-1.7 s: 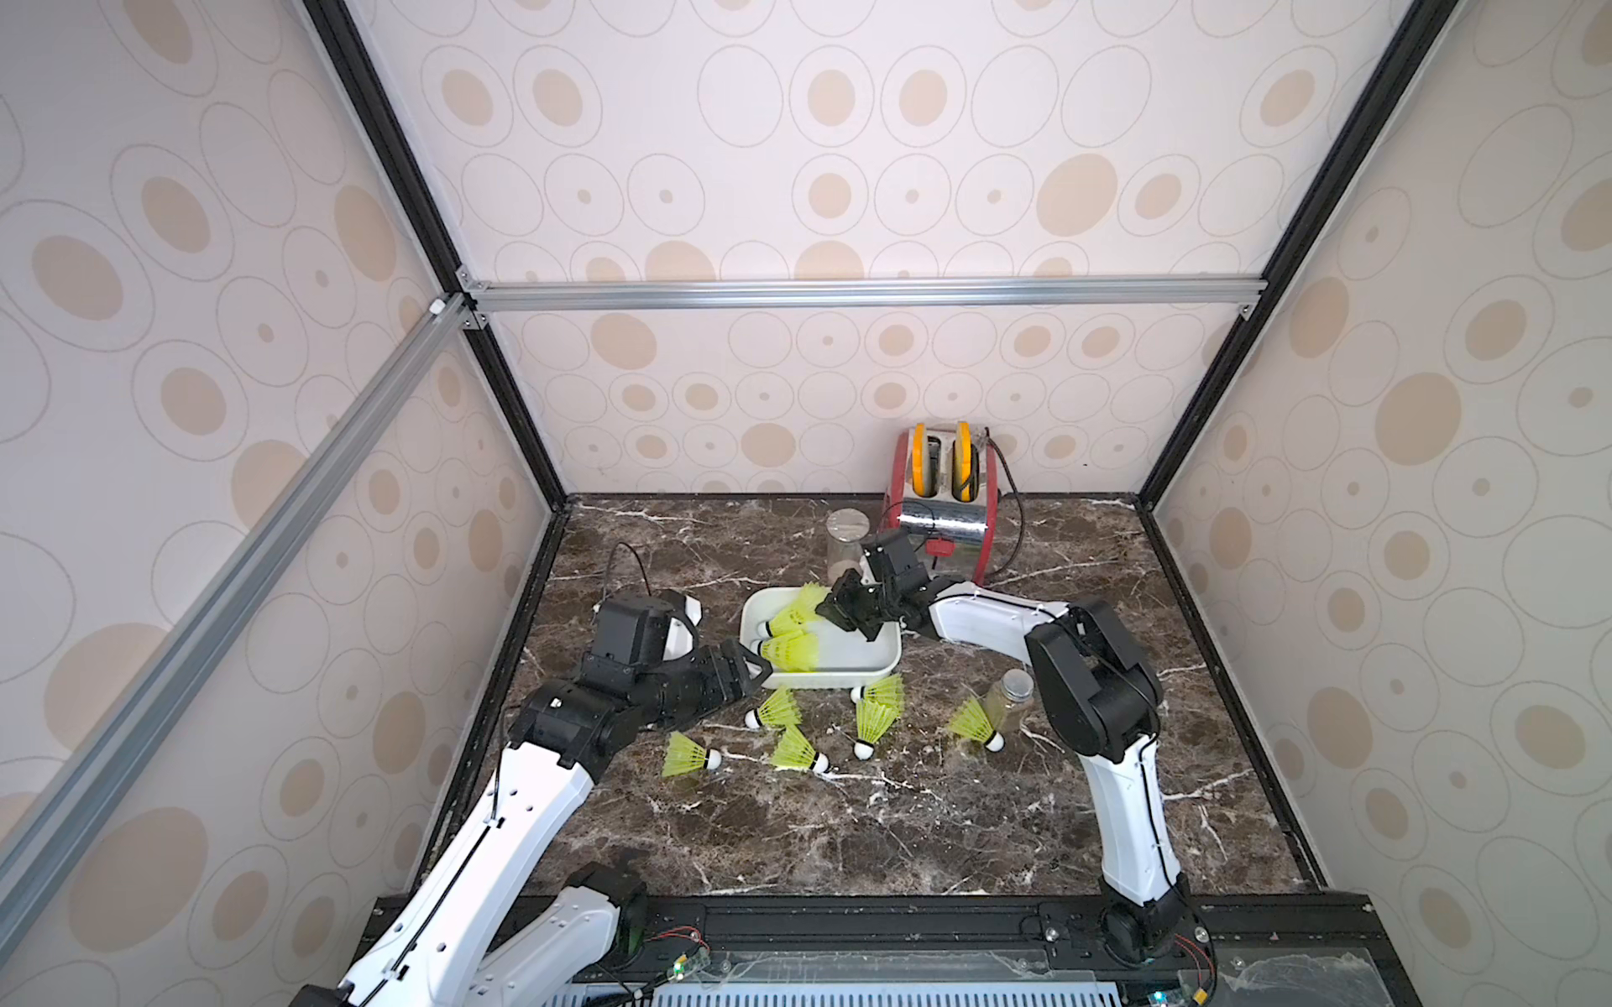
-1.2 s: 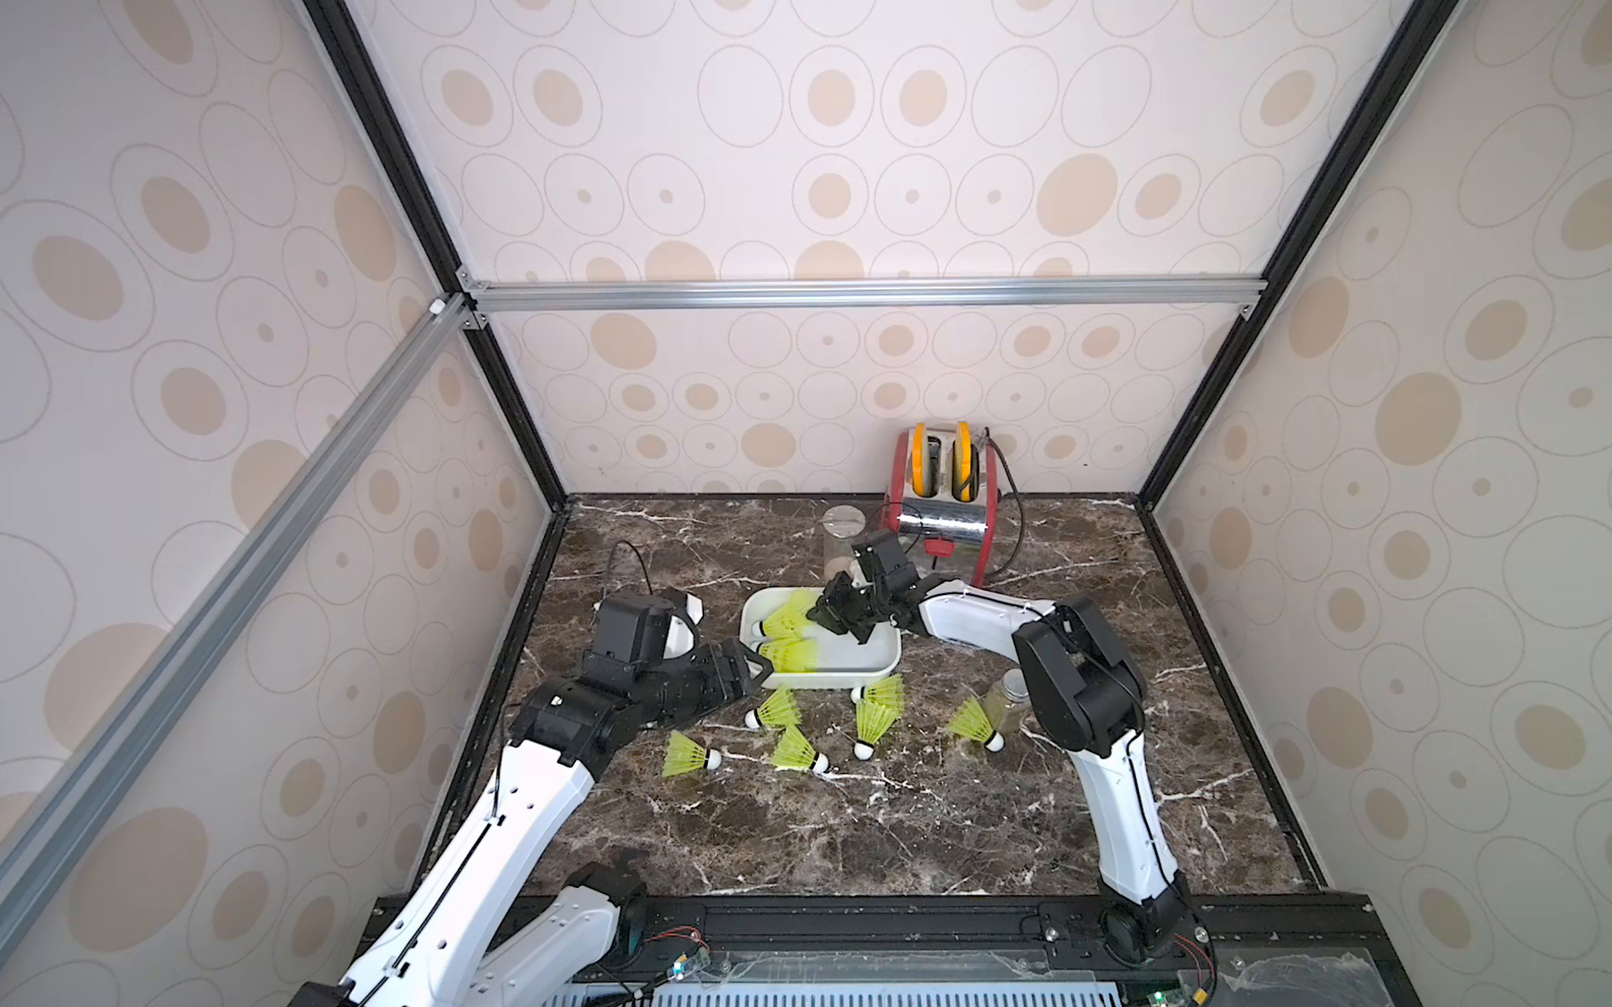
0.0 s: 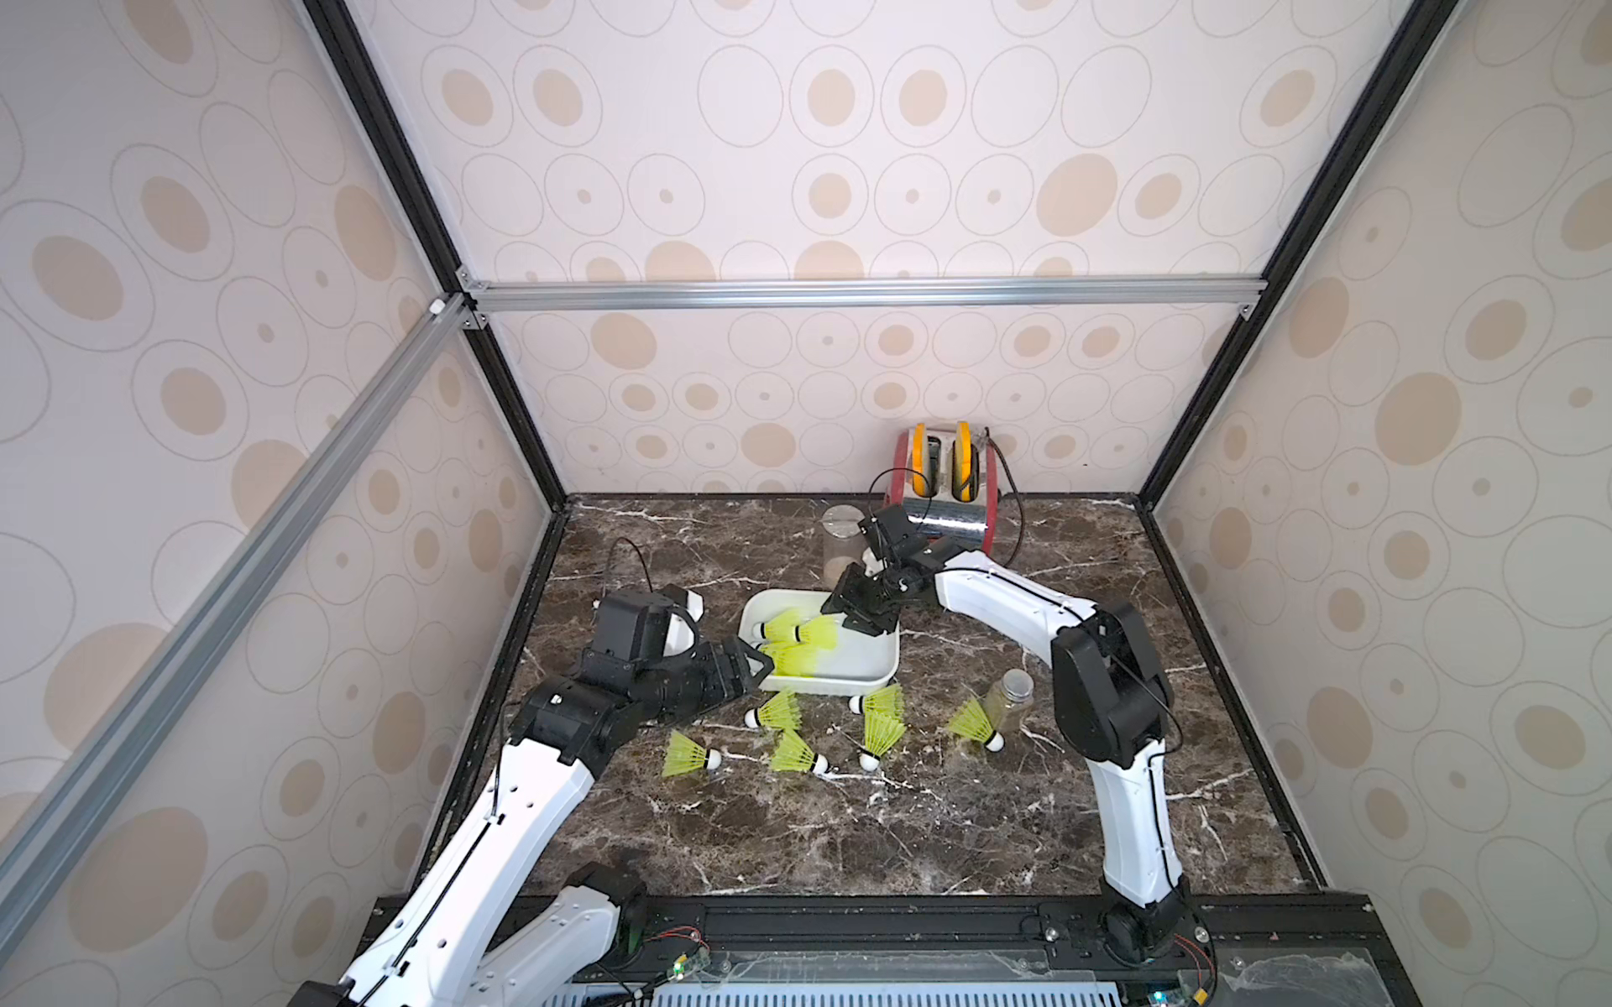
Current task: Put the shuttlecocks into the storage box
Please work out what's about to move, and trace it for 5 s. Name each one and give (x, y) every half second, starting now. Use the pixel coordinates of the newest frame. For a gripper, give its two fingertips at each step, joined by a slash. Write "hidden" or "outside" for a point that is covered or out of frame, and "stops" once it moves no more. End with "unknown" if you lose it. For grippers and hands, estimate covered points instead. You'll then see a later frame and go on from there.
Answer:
robot's left gripper: (731, 686)/(771, 665) (731, 688)/(772, 667) (731, 692)/(772, 672) (733, 693)/(773, 672) (733, 693)/(773, 672) (732, 692)/(773, 672) (733, 692)/(773, 672) (732, 692)/(773, 672) (728, 697)/(769, 676) (713, 737)/(758, 719) (705, 761)/(750, 743)
robot's right gripper: (822, 610)/(844, 624) (817, 612)/(833, 624) (815, 619)/(823, 625) (813, 623)/(814, 624) (802, 609)/(803, 610) (793, 611)/(794, 612) (792, 617)/(793, 619) (795, 599)/(816, 619) (829, 593)/(856, 609) (879, 700)/(902, 693) (881, 735)/(901, 723)

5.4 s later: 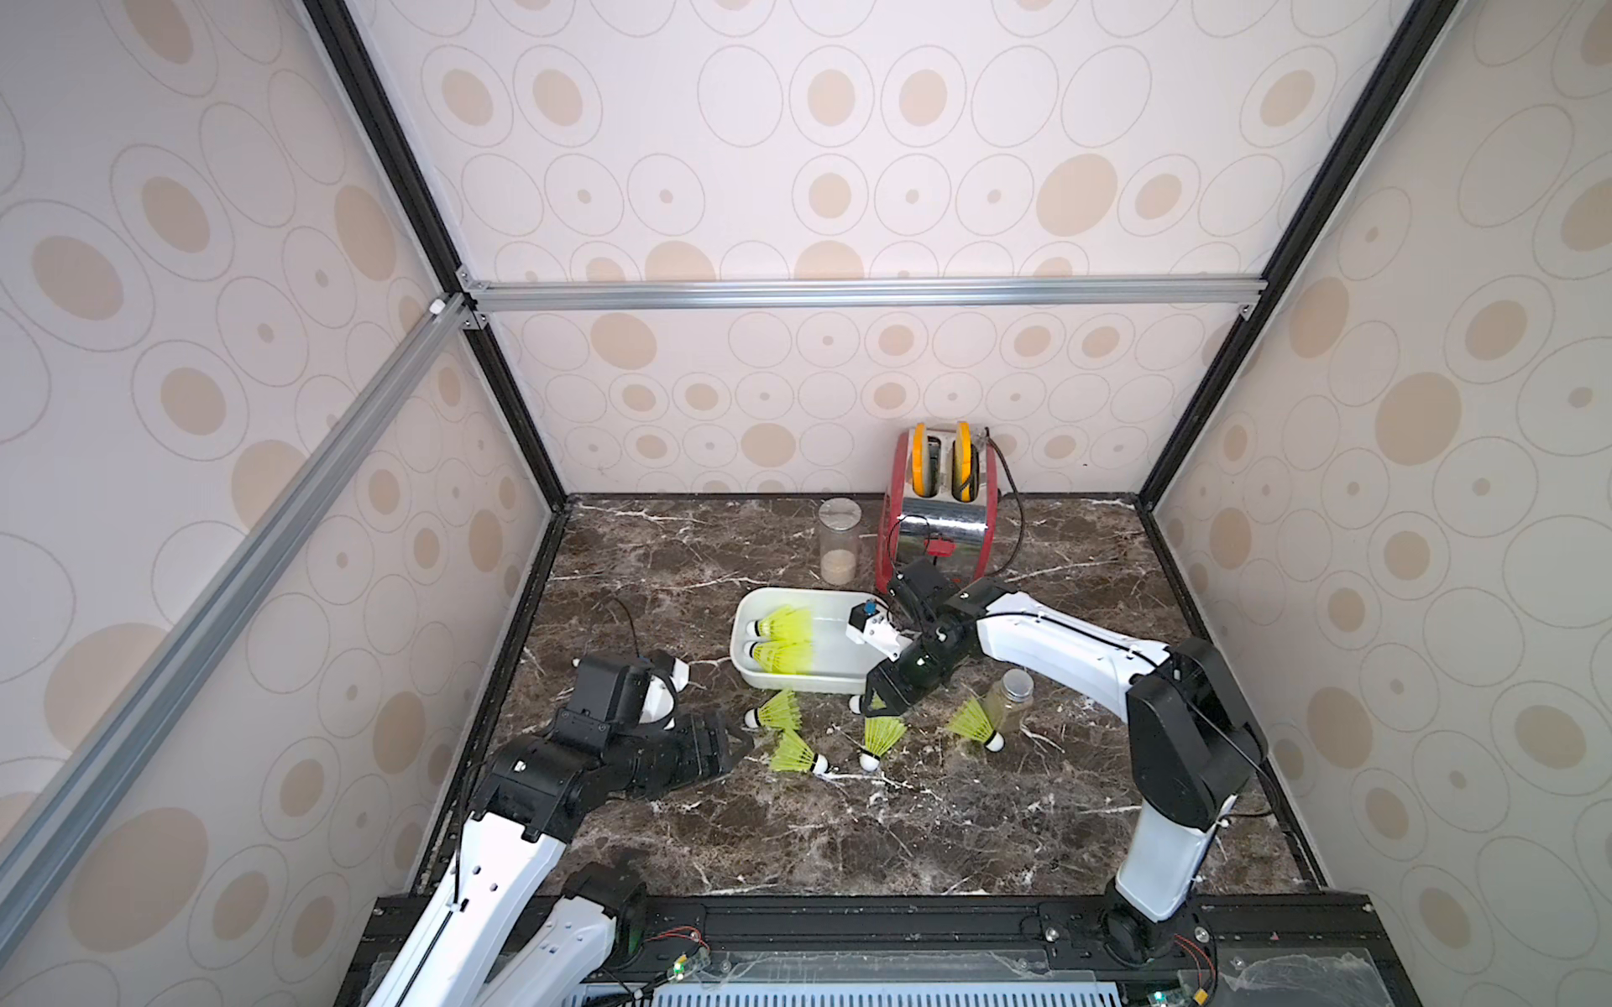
yellow shuttlecock: (879, 738) (879, 741) (882, 749) (881, 748) (876, 705) (857, 640) (845, 624) (824, 617) (812, 617) (804, 617) (799, 617)
robot's left gripper: (706, 762)/(752, 744) (723, 772)/(765, 754) (725, 771)/(767, 754) (725, 770)/(767, 752) (724, 748)/(766, 732) (717, 707)/(761, 690) (726, 691)/(768, 672) stops
robot's right gripper: (866, 713)/(885, 701) (870, 728)/(887, 717) (874, 739)/(885, 733) (883, 751)/(884, 751) (873, 697)/(874, 696) (846, 632)/(847, 632) (833, 619)/(834, 619) (819, 613)/(820, 614) (807, 613)/(808, 614) stops

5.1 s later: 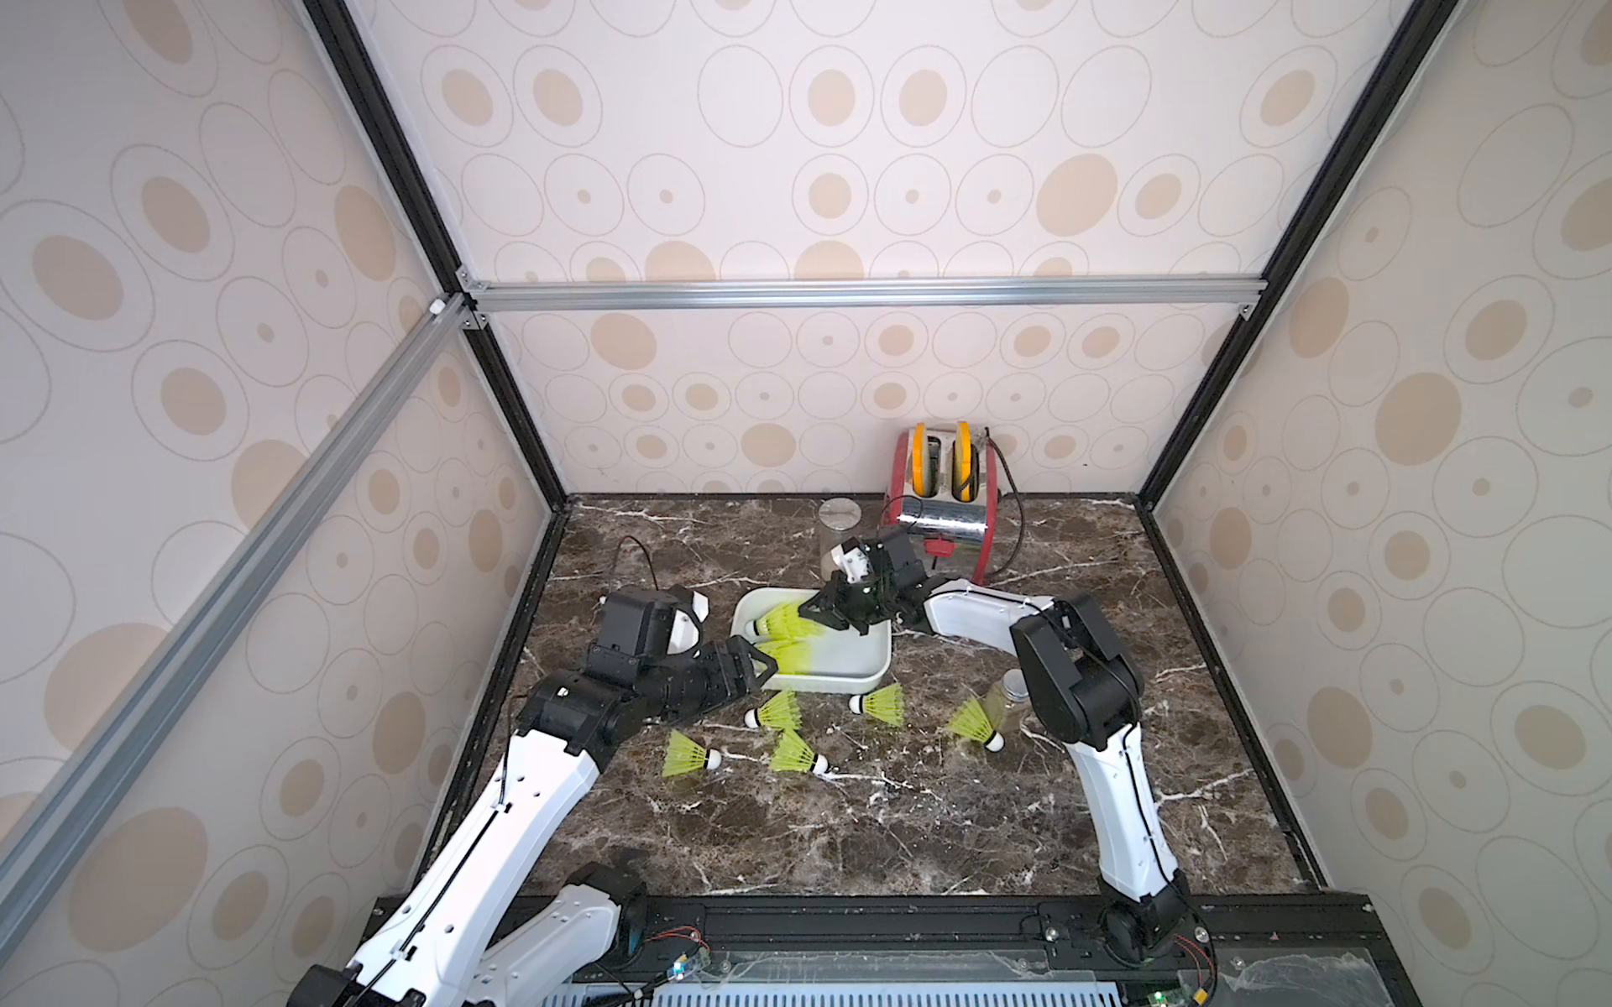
robot's left gripper: (734, 687)/(775, 666) (736, 676)/(777, 654) (738, 650)/(779, 626) (738, 643)/(777, 619) (737, 647)/(776, 623) (742, 678)/(780, 655) (740, 732)/(777, 711) stops
robot's right gripper: (799, 612)/(800, 613) (802, 622)/(805, 625) (802, 625)/(812, 632) (810, 603)/(823, 612) (818, 592)/(832, 601) (879, 658)/(895, 665) (890, 701)/(907, 708) (884, 704)/(896, 709) (887, 703)/(888, 704) (893, 704)/(895, 705) (887, 682)/(888, 682)

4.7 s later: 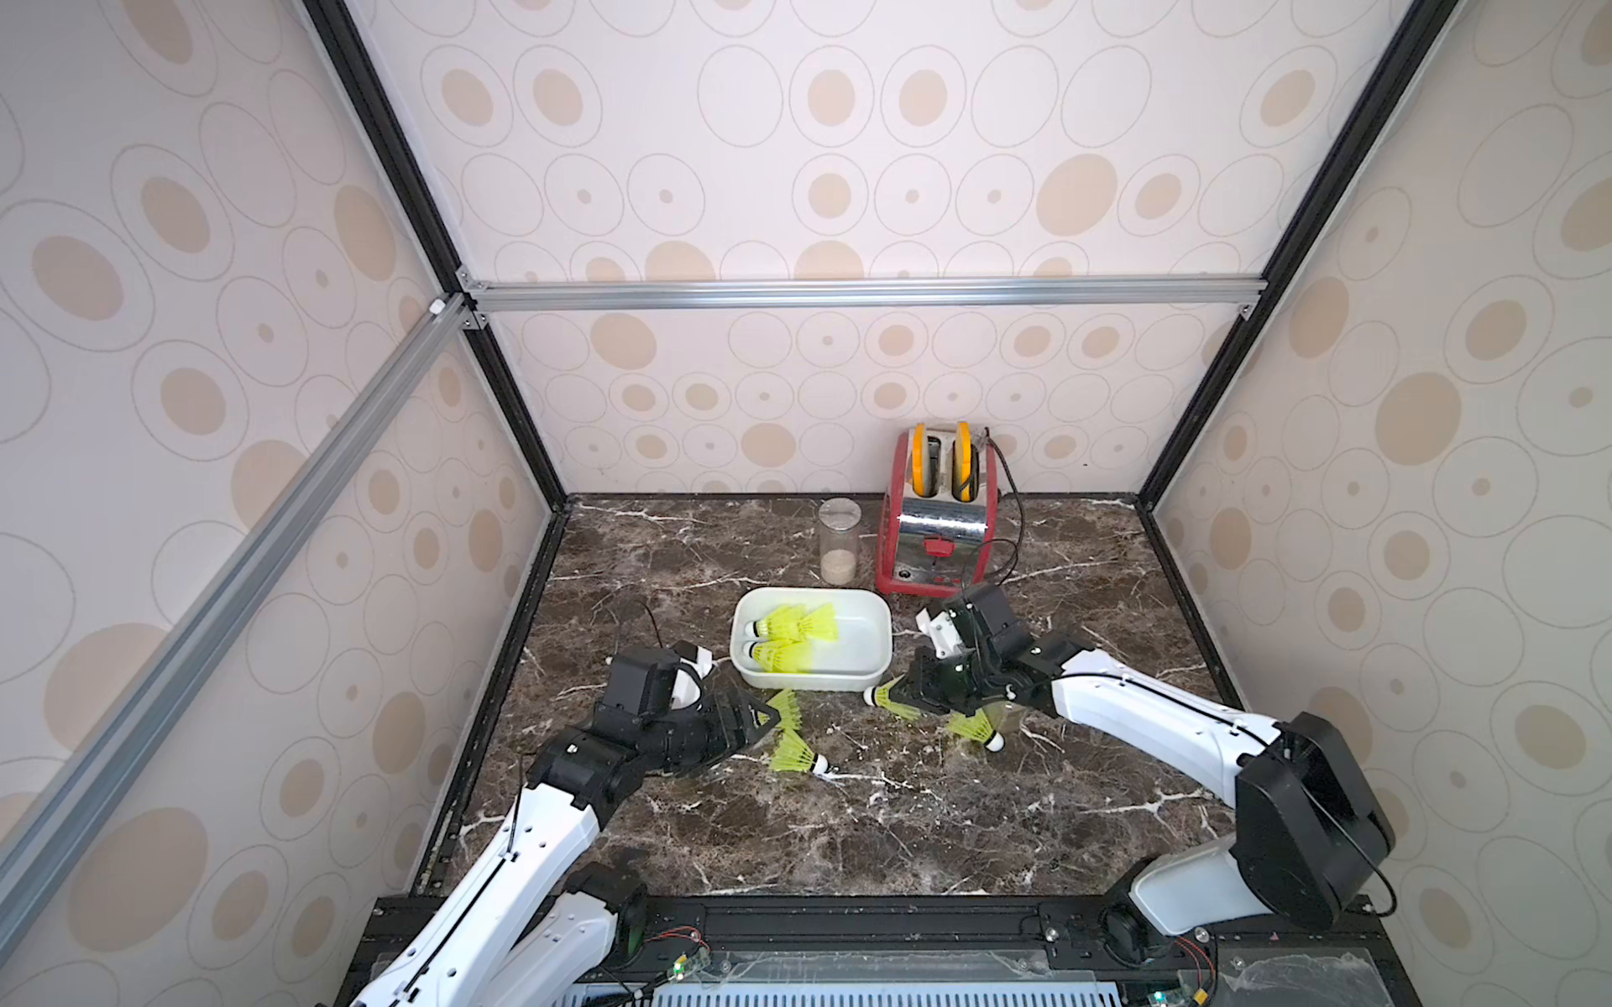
yellow shuttlecock: (892, 697) (882, 675) (860, 656) (852, 647) (842, 647) (829, 657) (814, 656) (803, 653) stops
robot's left gripper: (741, 739)/(778, 718) (743, 725)/(780, 703) (742, 709)/(780, 689) (736, 701)/(775, 679) stops
robot's right gripper: (892, 695)/(894, 695) (882, 672)/(883, 673) (855, 652)/(857, 652) (845, 642)/(846, 642) (835, 642)/(836, 642) (825, 655)/(827, 655) (809, 649)/(809, 650) (799, 640)/(800, 640) (800, 651)/(800, 651) (791, 650)/(805, 659) (801, 631)/(821, 639)

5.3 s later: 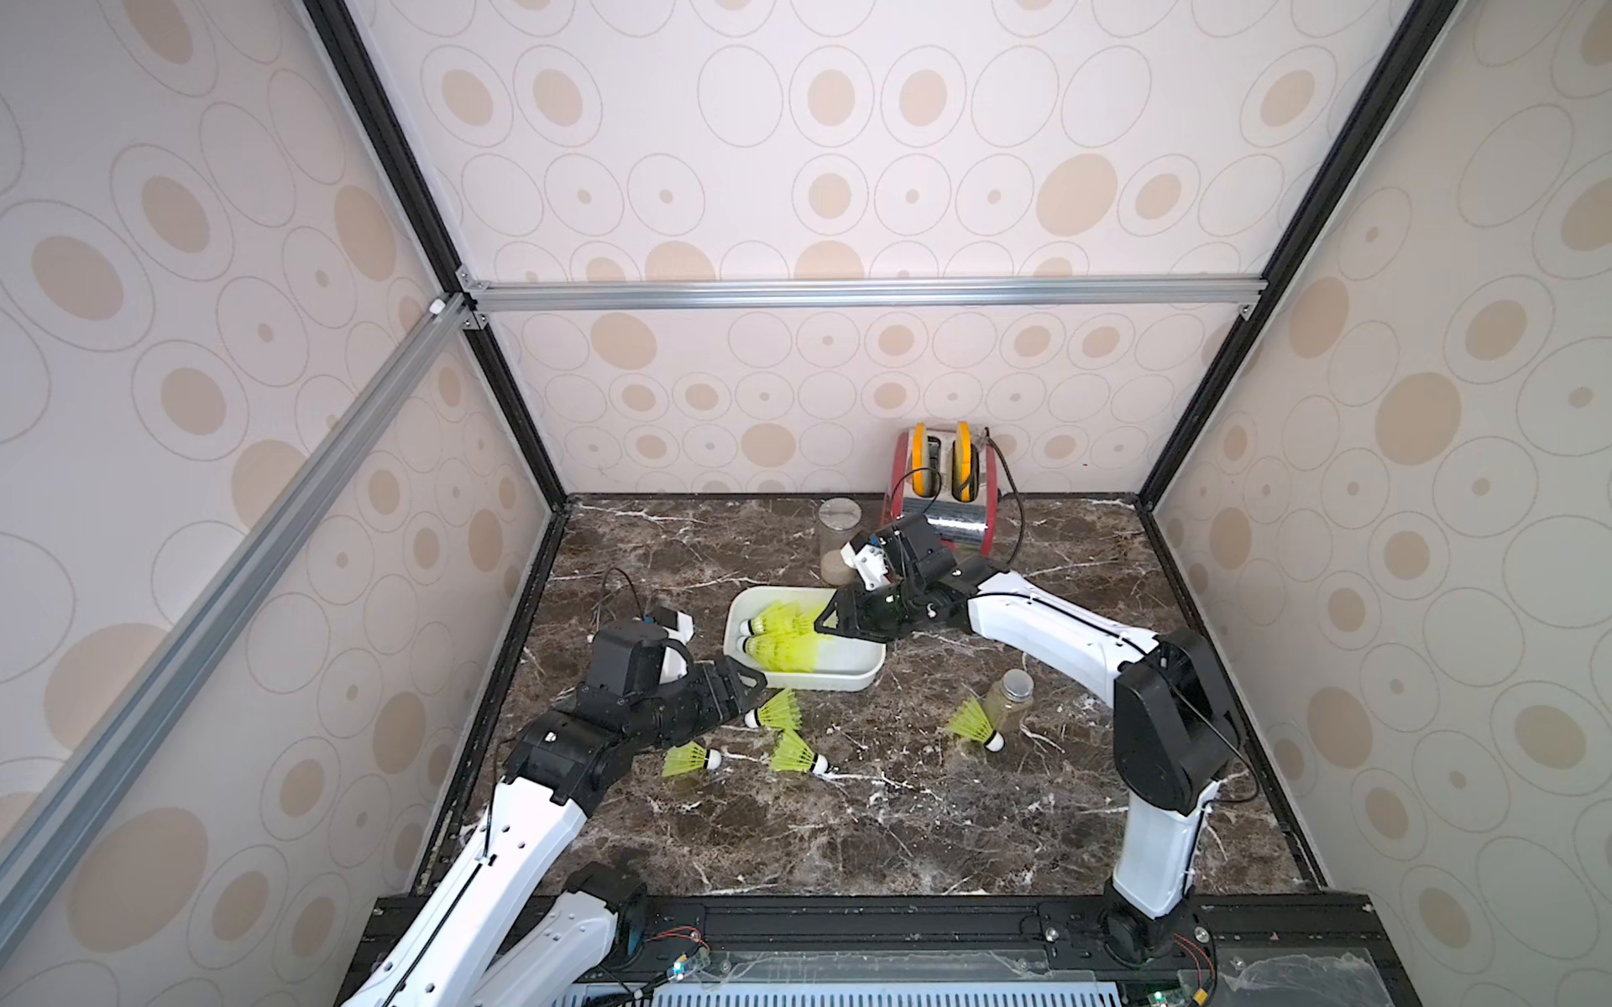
yellow shuttlecock: (773, 712) (773, 712) (773, 712) (773, 712) (773, 709) (768, 697) (760, 681) (799, 640) (835, 621) stops
robot's left gripper: (723, 702)/(764, 681) (710, 726)/(752, 705) (696, 755)/(740, 736) (693, 763)/(738, 744) (693, 763)/(738, 744) (694, 761)/(739, 742) (690, 753)/(736, 733) (700, 721)/(745, 702) (725, 689)/(768, 670) (731, 677)/(773, 658) (731, 677)/(774, 658)
robot's right gripper: (815, 627)/(837, 631) (799, 689)/(821, 686) (781, 712)/(803, 711) (772, 713)/(792, 712) (770, 712)/(776, 712) (763, 708)/(764, 708) (755, 690)/(757, 690) (793, 646)/(794, 646) (845, 614)/(846, 614) stops

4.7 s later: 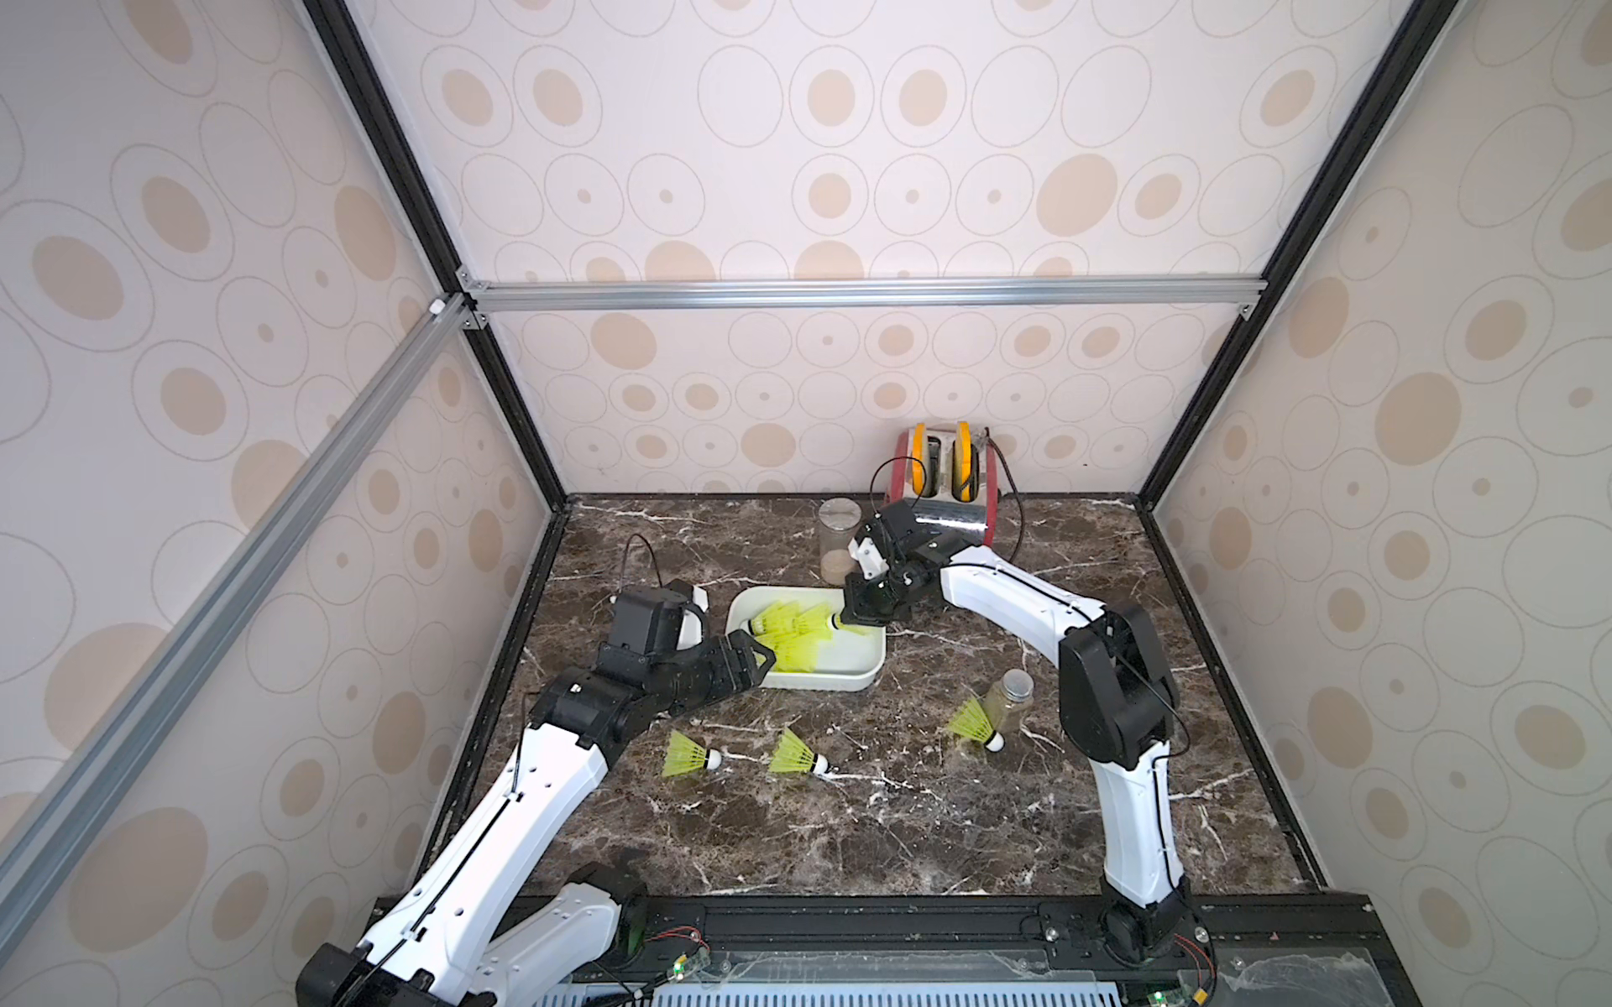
yellow shuttlecock: (854, 614) (841, 617) (831, 617) stops
robot's left gripper: (731, 677)/(773, 658) (731, 679)/(773, 659) (730, 681)/(773, 661) (730, 681)/(773, 661) (730, 681)/(773, 661) (733, 676)/(776, 657) (734, 676)/(776, 657) (731, 678)/(773, 659) (714, 704)/(757, 685) (705, 730)/(749, 711) (735, 782)/(774, 760)
robot's right gripper: (844, 619)/(845, 619) (832, 615)/(833, 615) (822, 606)/(823, 606) (820, 615)/(821, 616) (813, 614)/(814, 615) (807, 612)/(815, 617) (810, 607)/(824, 615) (823, 596)/(838, 602) (835, 613)/(851, 611) (899, 701)/(915, 687) (932, 734)/(945, 707)

